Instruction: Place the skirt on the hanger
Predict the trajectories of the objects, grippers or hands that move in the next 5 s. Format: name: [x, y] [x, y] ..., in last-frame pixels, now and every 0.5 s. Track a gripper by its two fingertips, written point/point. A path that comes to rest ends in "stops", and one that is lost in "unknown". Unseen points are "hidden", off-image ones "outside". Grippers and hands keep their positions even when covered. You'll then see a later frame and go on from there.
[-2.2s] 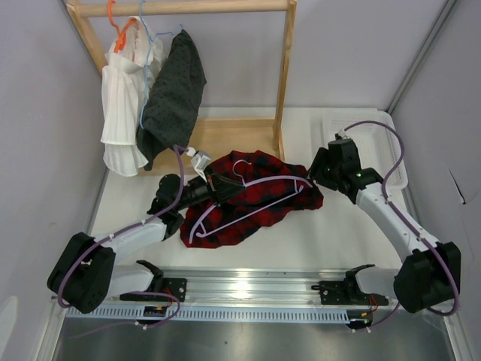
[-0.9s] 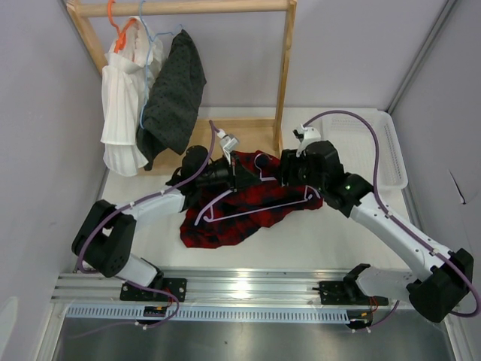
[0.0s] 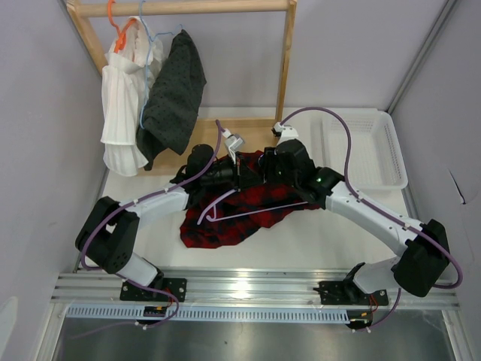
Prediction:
lilac plastic hanger: [262, 196] [262, 196] [263, 196] [264, 195] [268, 193] [269, 194] [271, 194] [272, 190] stops
robot's left gripper: [264, 180]/[264, 181] [264, 179]/[265, 180] [264, 180]/[265, 180] [265, 180]/[265, 180] [260, 175]/[265, 179] [234, 165]/[242, 169] [205, 183]/[215, 184] [199, 207]/[209, 206] [206, 218]/[215, 217] [210, 221]/[221, 222] [213, 217]/[214, 217]
robot's right gripper: [260, 170]/[268, 169] [261, 170]/[265, 169] [263, 171]/[266, 171] [266, 172]/[266, 172] [276, 171]/[276, 171] [277, 172]/[277, 172] [279, 171]/[279, 171] [283, 166]/[283, 166] stops

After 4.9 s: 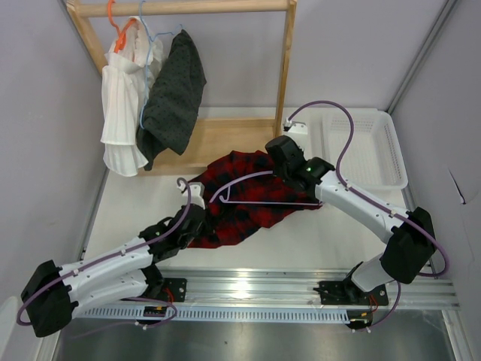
robot's left gripper: [212, 217]/[214, 217] [210, 215]/[210, 215] [210, 214]/[214, 214] [225, 212]/[229, 214] [224, 217]/[230, 219] [220, 212]/[227, 213] [220, 206]/[228, 208] [220, 213]/[227, 215] [221, 214]/[227, 216] [227, 215]/[227, 215] [229, 211]/[229, 211]

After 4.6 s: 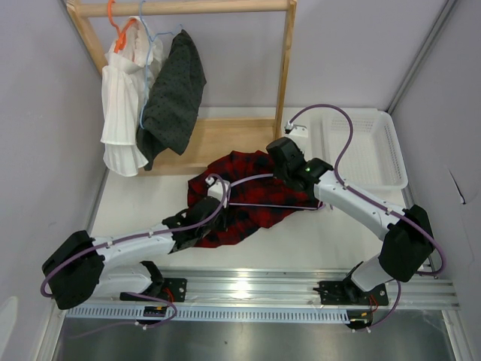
lilac plastic hanger: [271, 190] [271, 190] [273, 191] [274, 191] [273, 192] [272, 195] [271, 198] stops
robot's left gripper: [228, 214]/[228, 214] [229, 210]/[229, 210] [222, 209]/[222, 209] [221, 206]/[221, 206] [220, 205]/[220, 205] [219, 205]/[219, 205] [218, 203]/[218, 203] stops
robot's right gripper: [283, 167]/[283, 167] [284, 167]/[284, 167] [285, 169]/[285, 169] [286, 169]/[286, 169] [287, 171]/[287, 171] [283, 174]/[283, 174] [280, 177]/[280, 177] stops

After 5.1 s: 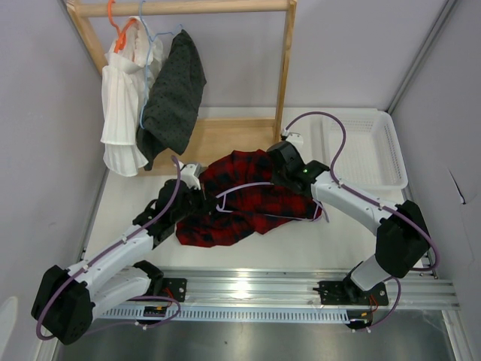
robot's left gripper: [218, 200]/[218, 200] [219, 201]/[219, 201] [220, 201]/[220, 201] [219, 199]/[219, 199] [217, 199]/[217, 199] [207, 205]/[207, 205] [210, 199]/[210, 199] [217, 200]/[217, 200] [217, 206]/[223, 208] [216, 205]/[223, 208] [221, 210]/[227, 215]

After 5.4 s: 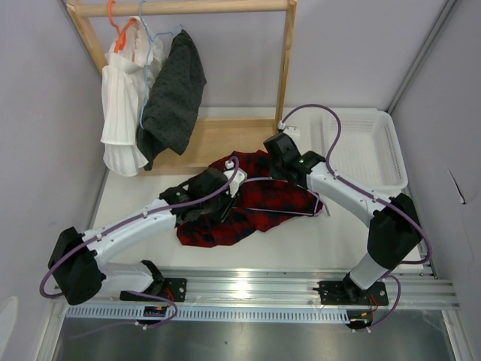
lilac plastic hanger: [269, 194] [269, 194] [269, 194] [269, 194] [269, 194] [271, 193] [271, 193] [270, 193] [269, 192] [269, 189] [270, 184]
robot's left gripper: [223, 207]/[230, 212] [223, 210]/[228, 215] [220, 208]/[226, 213] [221, 209]/[224, 211] [222, 211]/[222, 211] [214, 203]/[214, 203] [212, 198]/[212, 198] [214, 199]/[214, 199] [216, 200]/[216, 200] stops
robot's right gripper: [276, 171]/[276, 171] [276, 172]/[276, 172] [276, 172]/[276, 172] [276, 172]/[276, 172] [276, 172]/[276, 172] [279, 170]/[279, 170] [279, 171]/[279, 171] [277, 172]/[277, 172] [277, 169]/[277, 169] [278, 167]/[278, 167] [279, 162]/[279, 162]

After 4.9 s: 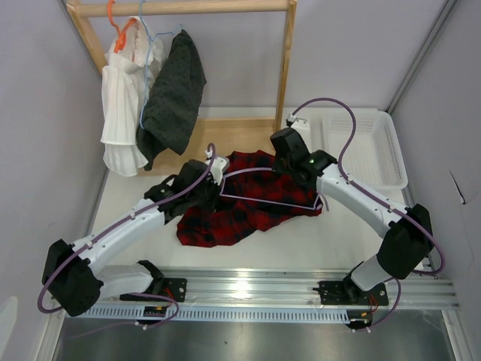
lilac plastic hanger: [271, 186] [267, 173] [261, 155] [256, 148] [250, 145] [250, 147] [247, 147] [240, 143] [224, 130] [189, 85] [183, 73]
red and black plaid skirt: [243, 198] [243, 197] [243, 196] [242, 196] [242, 196] [241, 196] [241, 196] [240, 195] [242, 188] [217, 150] [210, 144]
robot's left gripper: [220, 200]/[220, 200] [219, 188]/[219, 188] [211, 175]/[211, 175] [202, 157]/[209, 161] [212, 129]/[226, 139] [239, 125]/[248, 135] [247, 134]/[247, 135] [236, 130]/[237, 130] [230, 121]/[231, 122] [175, 67]/[176, 67] [176, 51]/[178, 51]
robot's right gripper: [279, 162]/[279, 162] [274, 149]/[274, 149] [266, 127]/[266, 127] [258, 119]/[258, 119] [252, 117]/[252, 117] [250, 119]/[250, 119] [250, 119]/[250, 119] [239, 116]/[265, 111] [244, 111]/[277, 109] [315, 94]/[349, 104] [315, 98]/[348, 108]

